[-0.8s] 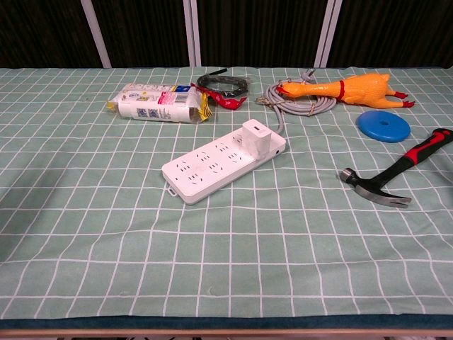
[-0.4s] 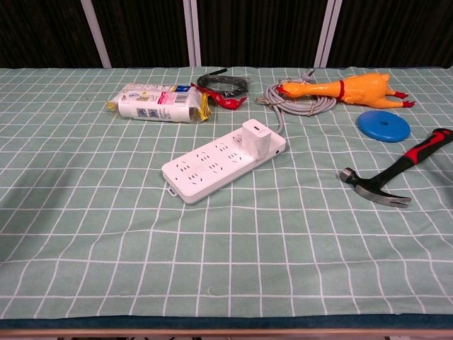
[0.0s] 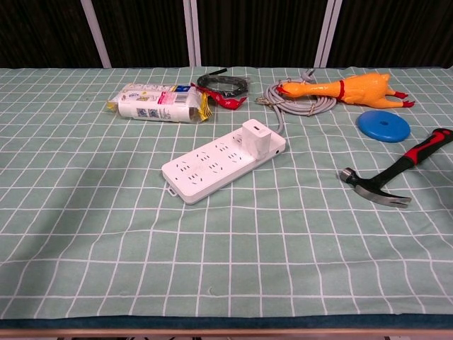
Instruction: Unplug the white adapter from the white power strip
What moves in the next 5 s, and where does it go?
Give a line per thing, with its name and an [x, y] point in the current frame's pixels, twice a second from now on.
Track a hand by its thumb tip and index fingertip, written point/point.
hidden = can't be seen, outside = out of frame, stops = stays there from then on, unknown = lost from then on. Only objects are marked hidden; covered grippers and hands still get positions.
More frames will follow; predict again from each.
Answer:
white adapter: [256, 139] [256, 139] [256, 139] [258, 139] [259, 138] [263, 137] stops
left robot hand: outside [122, 169]/[164, 132] [164, 196]/[203, 164] [173, 212]/[211, 179] [174, 212]/[213, 179] [180, 211]/[217, 177] stops
right robot hand: outside outside outside [408, 101]/[364, 14] [339, 104]/[295, 44] [297, 140]/[252, 98] [290, 149]/[248, 110] [283, 157]/[246, 121] [281, 163]/[249, 129] [278, 165]/[251, 135] [274, 159]/[252, 135]

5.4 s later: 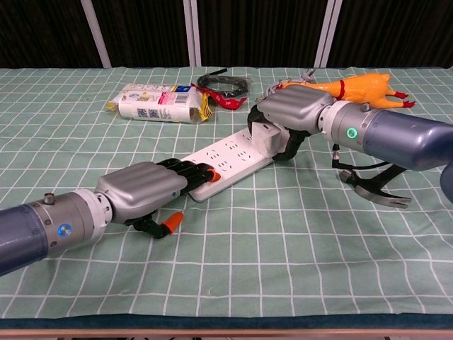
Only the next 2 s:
white adapter: [266, 138] [267, 128] [265, 108] [321, 96] [379, 159]
left robot hand: [182, 213]/[219, 177] [182, 214]/[219, 178] [179, 215]/[216, 179] [151, 152]/[180, 87] [46, 131]/[64, 38]
right robot hand: [273, 158]/[253, 135] [274, 148]/[253, 124] [273, 130]/[251, 103] [328, 118]/[305, 89] [381, 129]/[345, 72]

